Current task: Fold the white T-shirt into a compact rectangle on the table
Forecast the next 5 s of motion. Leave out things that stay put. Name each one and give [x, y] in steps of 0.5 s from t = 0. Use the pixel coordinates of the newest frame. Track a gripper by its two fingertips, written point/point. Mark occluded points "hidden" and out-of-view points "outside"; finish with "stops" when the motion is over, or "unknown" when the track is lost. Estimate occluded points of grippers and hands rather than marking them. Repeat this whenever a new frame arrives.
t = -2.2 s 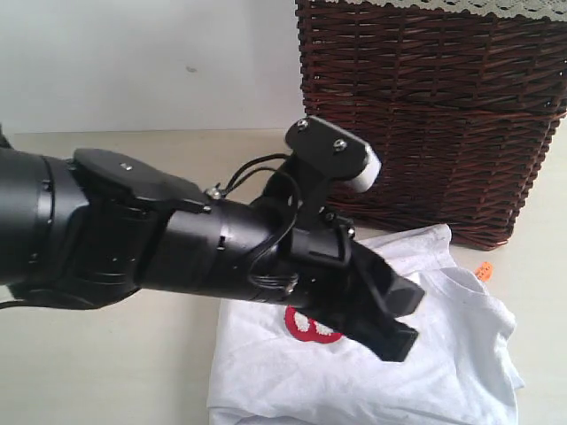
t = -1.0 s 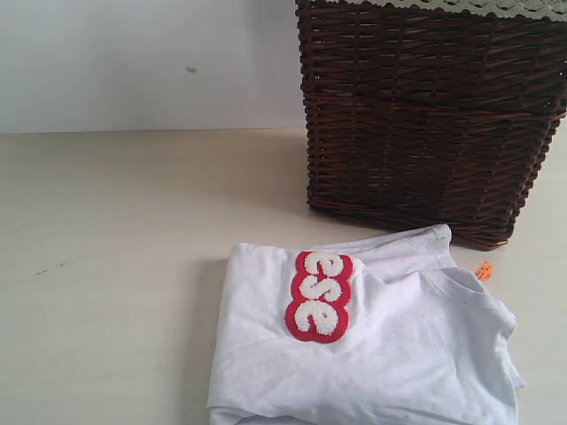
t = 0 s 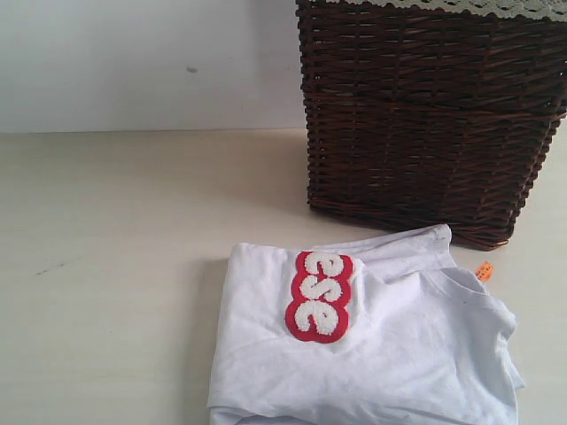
robot's right gripper: outside outside outside outside outside [551, 338]/outside [499, 334]/[525, 323] [500, 365]/[510, 341] outside/[493, 368] outside/[455, 384] [486, 405]/[485, 400]

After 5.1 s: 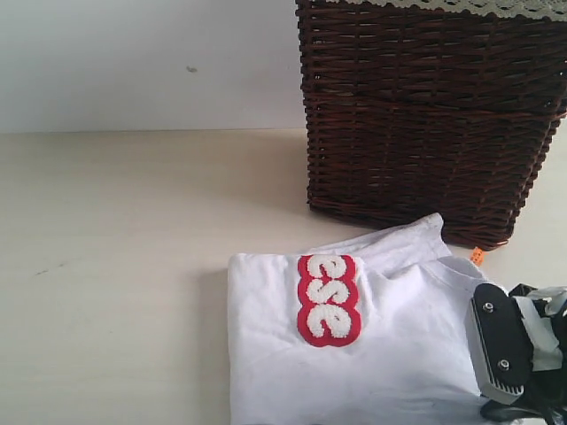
white T-shirt with red lettering: [375, 336] [376, 339] [376, 339] [374, 340] [333, 347] stops
robot's right gripper: [486, 416]/[485, 411] [495, 387]/[490, 317] [478, 308]/[493, 284] [469, 310]/[476, 300] [448, 303]/[454, 293] outside outside outside outside outside outside

